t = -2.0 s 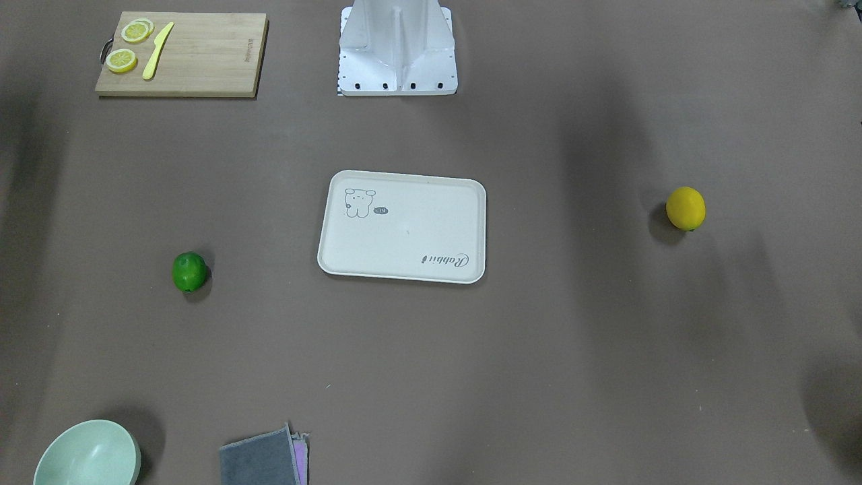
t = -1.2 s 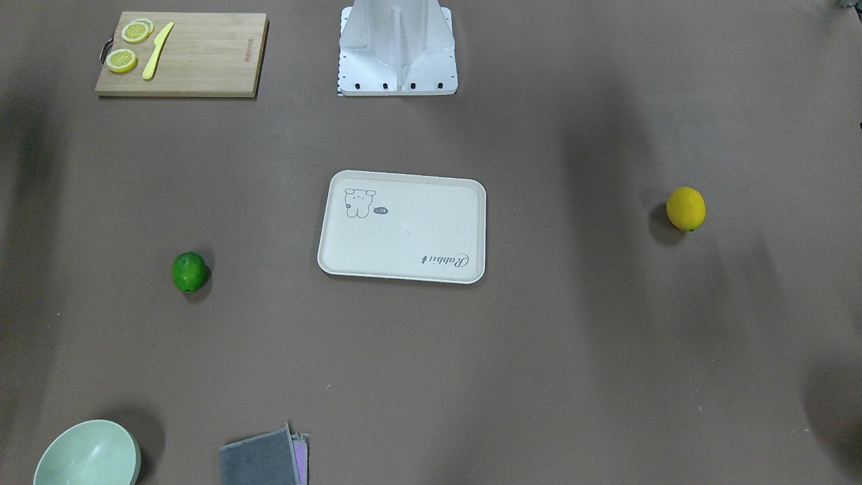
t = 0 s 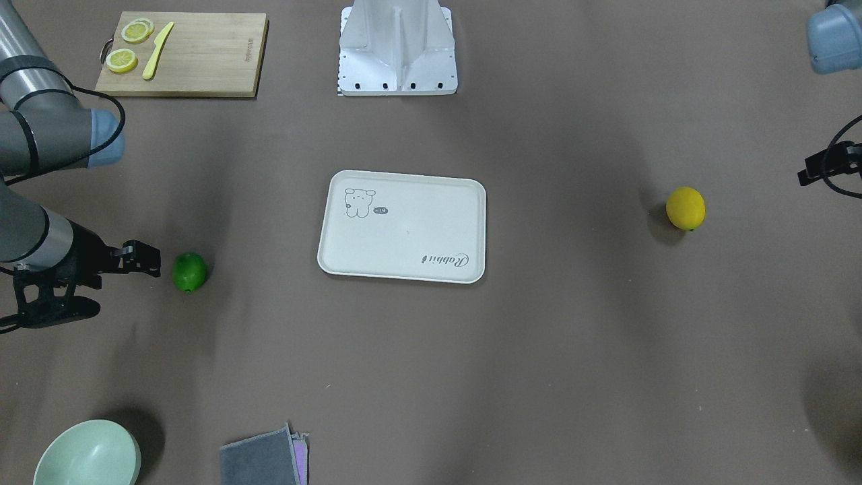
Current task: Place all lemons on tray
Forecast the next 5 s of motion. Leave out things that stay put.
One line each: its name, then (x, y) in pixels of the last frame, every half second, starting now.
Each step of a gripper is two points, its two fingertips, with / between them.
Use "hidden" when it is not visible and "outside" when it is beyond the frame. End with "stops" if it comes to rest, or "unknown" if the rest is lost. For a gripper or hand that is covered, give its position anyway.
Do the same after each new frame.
green lime: (190, 271) (190, 271) (187, 272) (196, 271) (209, 269) (247, 257) (312, 233) (328, 229) (344, 224) stops
yellow lemon: (686, 209) (686, 209) (686, 209) (686, 209) (686, 209) (686, 208) (687, 208) (685, 210) (684, 212) (622, 209) (547, 204)
robot's left gripper: (861, 176)/(805, 180) (784, 181)/(735, 184) (741, 190)/(697, 193) (721, 208)/(680, 212) (713, 216)/(672, 221) (709, 212)/(672, 216) (699, 209)/(673, 211) (691, 204)/(665, 206) (701, 215)/(669, 218) (673, 214)/(637, 217) (575, 197)/(539, 203)
robot's right gripper: (155, 270)/(101, 282) (194, 278)/(142, 292) (203, 274)/(154, 286) (216, 264)/(171, 276) (214, 262)/(186, 269) (265, 253)/(238, 266) (337, 217)/(314, 235) (360, 200)/(338, 219) (347, 208)/(309, 240) (266, 219)/(223, 250) (157, 217)/(109, 242)

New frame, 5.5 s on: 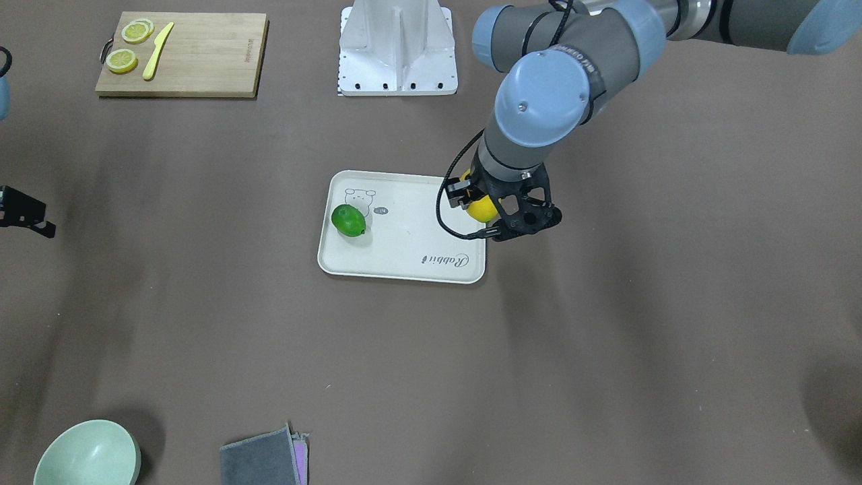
yellow lemon: (478, 199) (472, 210) (466, 221) (459, 232) stops
robot's left gripper: (497, 193)/(464, 202) (470, 217)/(438, 225) (470, 225)/(440, 232) (473, 226)/(441, 233) (489, 221)/(443, 232) (581, 223)/(530, 233) (753, 221)/(701, 225) outside/(830, 193) outside outside outside
robot's right gripper: (52, 234)/outside outside outside outside stops

